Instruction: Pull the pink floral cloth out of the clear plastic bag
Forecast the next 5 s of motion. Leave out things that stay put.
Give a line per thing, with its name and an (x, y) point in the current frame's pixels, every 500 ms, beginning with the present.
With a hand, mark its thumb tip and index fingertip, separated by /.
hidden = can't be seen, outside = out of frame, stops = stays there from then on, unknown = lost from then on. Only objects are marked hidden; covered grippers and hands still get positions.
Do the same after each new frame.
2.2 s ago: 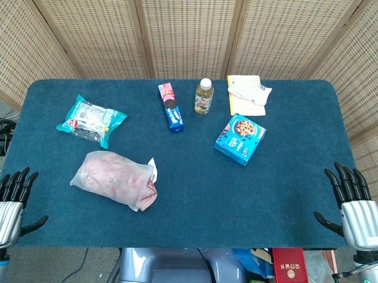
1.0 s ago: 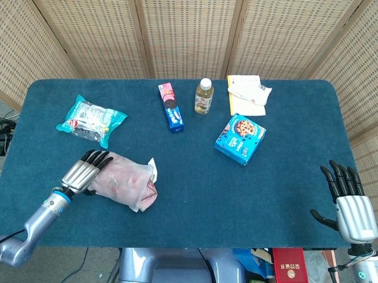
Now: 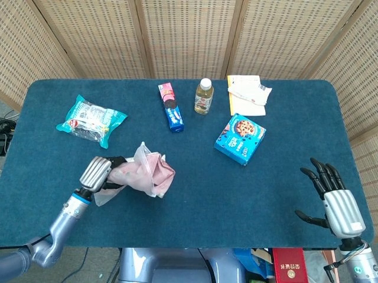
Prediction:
clear plastic bag: (129, 174) (162, 176) (181, 175) (187, 175) (189, 175) (190, 176) (192, 176) (190, 177) (182, 180) (175, 184) (177, 186)
pink floral cloth: (143, 175) (177, 177) (196, 177) (200, 176) (199, 177) (200, 177) (201, 178) (199, 179) (192, 182) (185, 186) (187, 187)
left hand: (121, 186)/(127, 162) (152, 187)/(160, 161) (171, 185)/(179, 159) (177, 186)/(185, 159) (180, 186)/(187, 160) (182, 187)/(189, 161) (184, 187)/(191, 161) (181, 188)/(189, 162) (173, 190)/(182, 165) (164, 193)/(173, 166) (155, 195)/(163, 160)
right hand: (296, 211)/(301, 169) (265, 202)/(262, 163) (242, 198)/(235, 162) (223, 195)/(217, 162) (213, 190)/(208, 158) (214, 191)/(206, 157) (216, 194)/(206, 156) (213, 191)/(206, 163) (208, 193)/(202, 173) (206, 198)/(201, 185) (210, 200)/(207, 186)

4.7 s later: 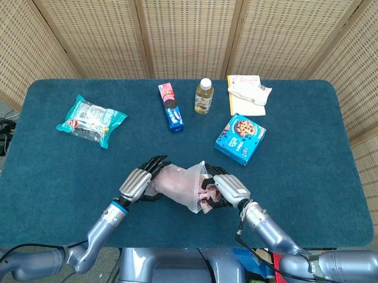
clear plastic bag: (176, 185) (178, 186) (178, 186) (179, 186) (180, 186) (181, 186) (182, 187) (182, 187) (181, 183) (158, 170) (108, 153)
pink floral cloth: (185, 186) (187, 187) (187, 187) (187, 187) (188, 187) (189, 187) (190, 188) (191, 189) (191, 185) (195, 175) (207, 167)
left hand: (162, 194)/(171, 163) (150, 196)/(158, 157) (134, 197)/(142, 174) (128, 195)/(137, 179) (135, 176)/(143, 160) (151, 172)/(160, 158) (159, 169)/(166, 160) (160, 168)/(165, 162) (157, 165)/(161, 160) (129, 153)/(132, 147) (74, 139)/(75, 131)
right hand: (207, 200)/(203, 187) (213, 200)/(210, 186) (212, 199)/(210, 185) (212, 199)/(211, 185) (214, 199)/(213, 185) (216, 199)/(214, 184) (216, 199)/(213, 184) (216, 199)/(213, 184) (215, 197)/(214, 182) (224, 187)/(222, 173) (238, 174)/(235, 162)

